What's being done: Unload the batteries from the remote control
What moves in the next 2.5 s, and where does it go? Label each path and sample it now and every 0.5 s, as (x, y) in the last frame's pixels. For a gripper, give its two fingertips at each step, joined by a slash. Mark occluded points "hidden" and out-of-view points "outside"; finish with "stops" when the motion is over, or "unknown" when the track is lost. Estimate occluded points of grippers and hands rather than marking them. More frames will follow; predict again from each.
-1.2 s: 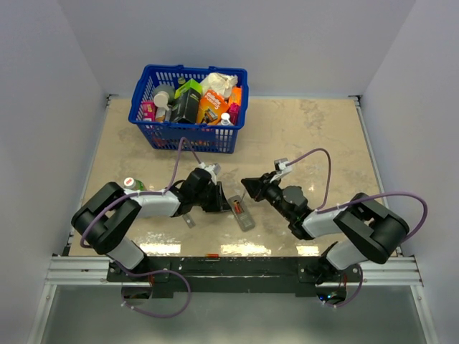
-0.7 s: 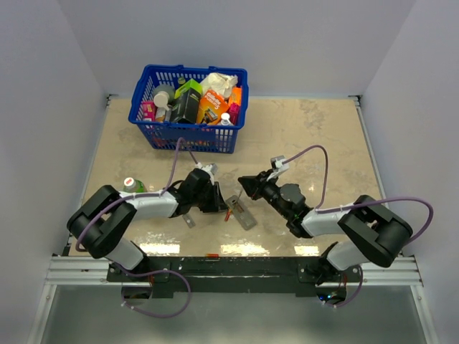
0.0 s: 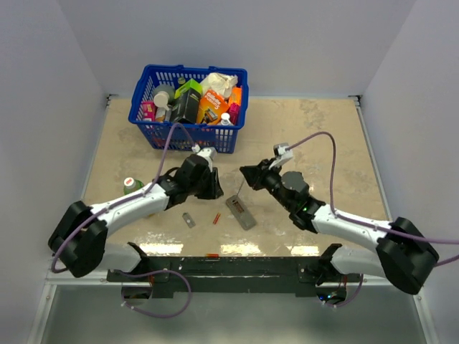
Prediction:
thin clear-handled screwdriver: (243, 181) (257, 187) (270, 198) (268, 203) stops
robot's left gripper: (217, 192)/(222, 193) (196, 165)/(217, 174) (185, 171)/(206, 183) (181, 171)/(203, 182) (180, 171)/(202, 182) (181, 163)/(200, 175)
robot's right gripper: (242, 168)/(244, 167) (268, 167)/(271, 167) (267, 188)/(270, 188) (264, 188)/(272, 188) (267, 155)/(290, 152) (279, 154)/(301, 148)

